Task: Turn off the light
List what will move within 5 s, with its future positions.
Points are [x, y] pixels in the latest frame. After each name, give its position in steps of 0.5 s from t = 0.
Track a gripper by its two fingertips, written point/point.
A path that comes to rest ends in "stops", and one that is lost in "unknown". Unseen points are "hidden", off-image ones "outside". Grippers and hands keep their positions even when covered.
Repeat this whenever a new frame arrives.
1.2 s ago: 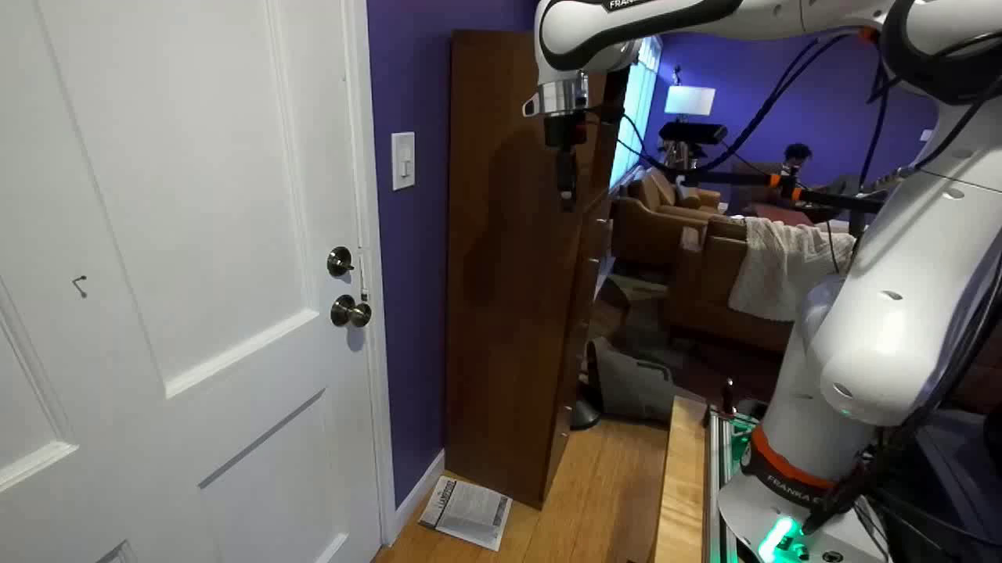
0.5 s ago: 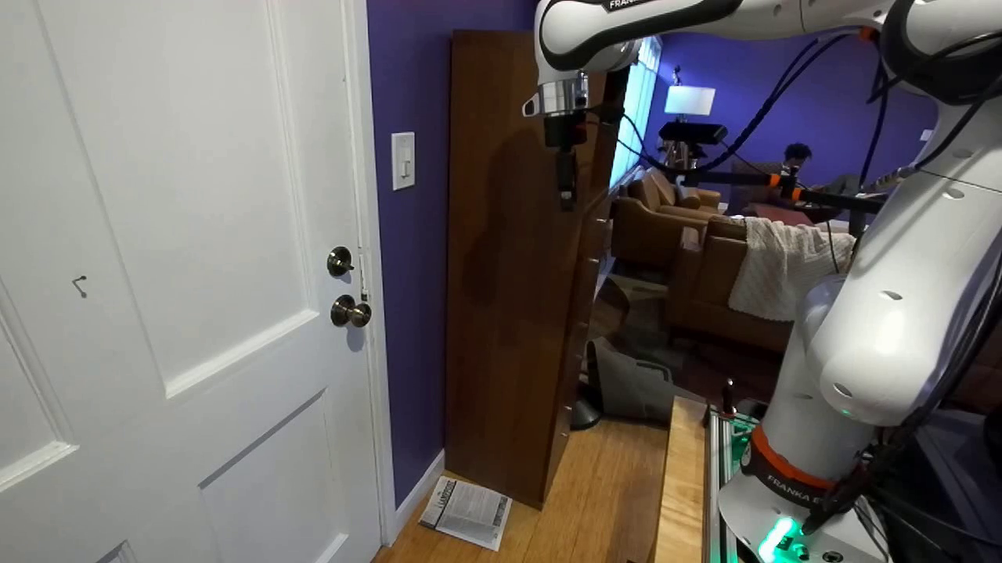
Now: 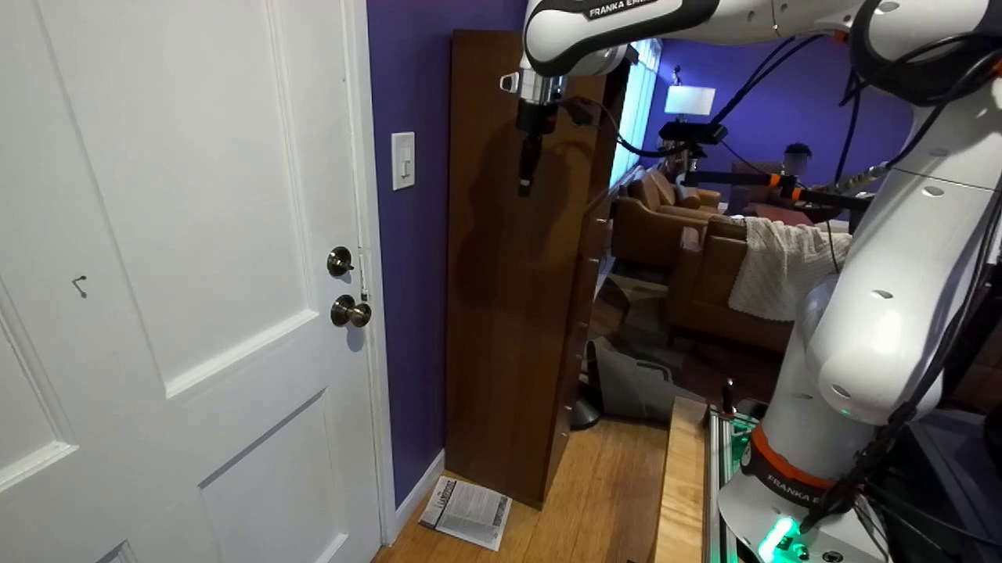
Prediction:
black robot gripper: [523, 195]/[524, 192] [495, 186]/[497, 184] [467, 177]/[469, 175] [440, 169]/[442, 167] [425, 169]/[427, 167] [412, 172]/[413, 170] [406, 173]/[407, 172] stops

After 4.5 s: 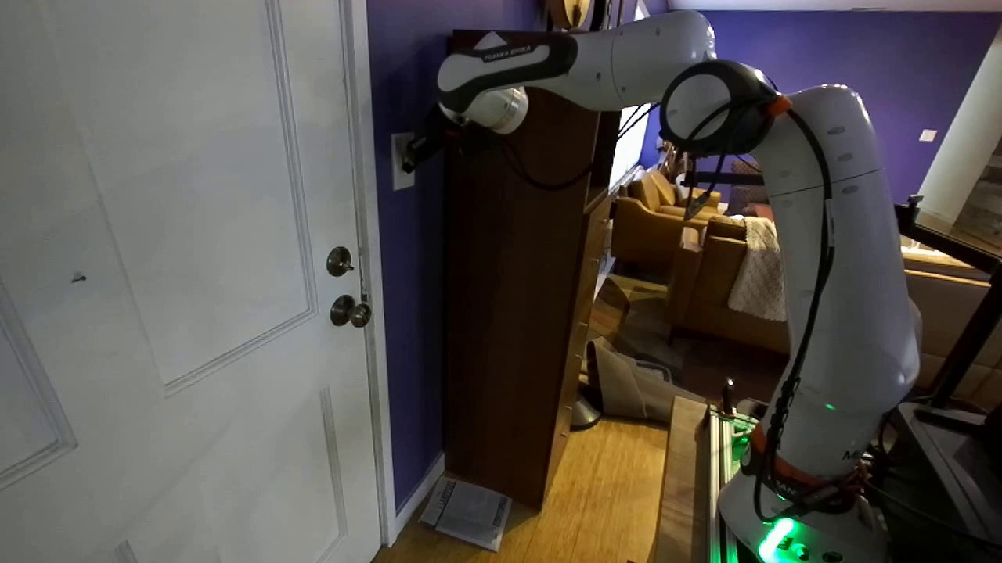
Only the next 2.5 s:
black robot gripper: [404, 170]/[406, 169] [403, 170]/[404, 169] [409, 175]/[411, 173] [417, 179]/[418, 177] [423, 188]/[425, 186] [429, 195]/[431, 194]

